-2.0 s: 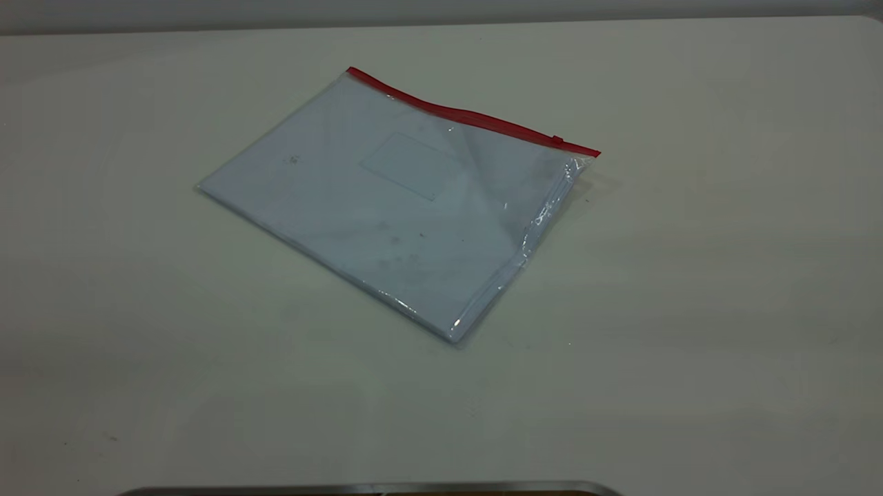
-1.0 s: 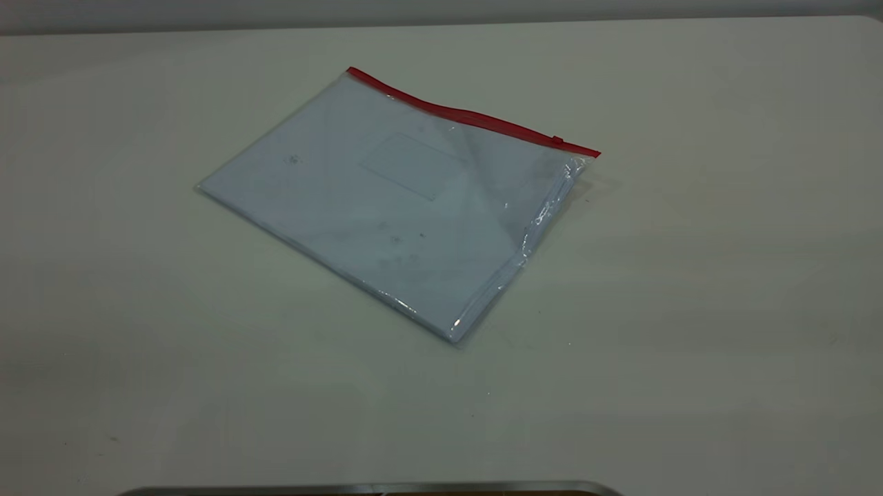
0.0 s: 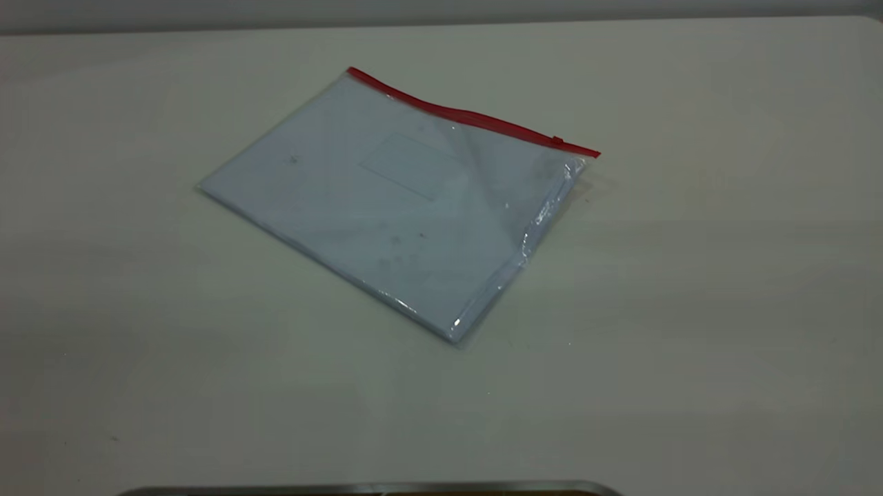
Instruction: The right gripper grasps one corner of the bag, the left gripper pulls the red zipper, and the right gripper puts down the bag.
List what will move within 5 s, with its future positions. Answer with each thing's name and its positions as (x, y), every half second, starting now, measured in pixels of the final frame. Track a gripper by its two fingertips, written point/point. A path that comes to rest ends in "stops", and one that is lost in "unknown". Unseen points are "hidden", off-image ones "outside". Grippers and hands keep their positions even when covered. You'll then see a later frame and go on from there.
clear plastic bag with red zipper: (402, 194) (402, 194) (401, 194) (400, 194) (399, 194) (387, 209) (399, 249) (436, 240) (419, 229) (403, 218) (400, 212)
robot's left gripper: outside outside outside outside outside outside outside (366, 37)/(389, 30) (436, 14)/(448, 12) (485, 48)/(495, 56) (499, 52)/(505, 57)
robot's right gripper: outside outside (726, 57)/(771, 79) (630, 124)/(661, 144) (562, 166)/(591, 180) (517, 174)/(524, 176) (559, 255)/(560, 255) (509, 108)/(511, 107) (497, 111)/(498, 110) stops

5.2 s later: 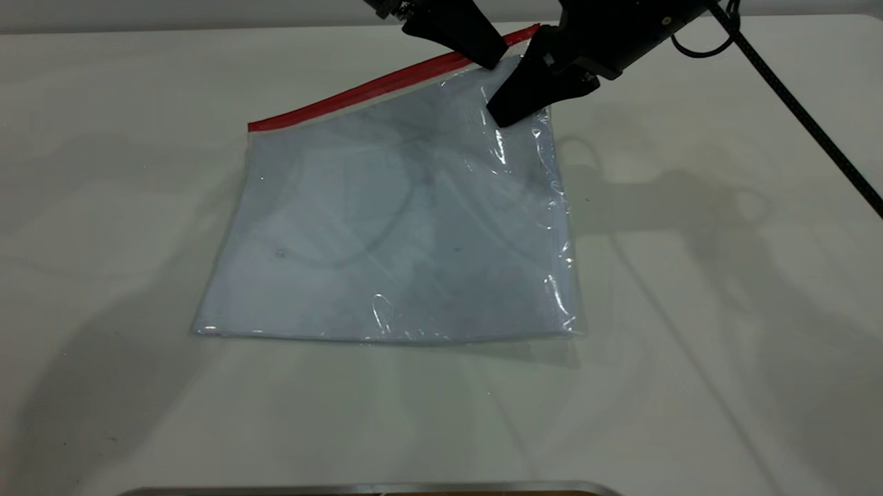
clear plastic bag with red zipper: (402, 211) (404, 205) (430, 173) (457, 141) (477, 118) (490, 105) (524, 150) (526, 191) (521, 200) stops
robot's left gripper: (502, 52)/(505, 54) (497, 46)/(499, 47) (441, 45)/(442, 46) (371, 59)/(372, 61) (299, 74)/(301, 76) (263, 83)/(266, 84) outside outside outside stops
robot's right gripper: (499, 113)/(501, 112) (500, 106)/(501, 105) (508, 62)/(509, 62) (518, 9)/(519, 9) outside outside outside (690, 81)/(724, 76) (734, 121)/(763, 132) outside outside

